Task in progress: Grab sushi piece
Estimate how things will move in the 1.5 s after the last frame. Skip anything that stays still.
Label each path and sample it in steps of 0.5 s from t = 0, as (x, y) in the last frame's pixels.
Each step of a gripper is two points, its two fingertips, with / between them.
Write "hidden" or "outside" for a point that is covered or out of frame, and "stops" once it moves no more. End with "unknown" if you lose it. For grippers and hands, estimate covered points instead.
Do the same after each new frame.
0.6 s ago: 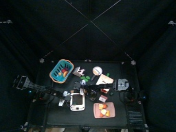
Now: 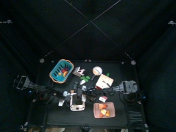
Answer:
robot's right gripper: (76, 99)/(76, 93) (77, 105)/(76, 99) (75, 106)/(75, 100) (75, 105)/(74, 101)

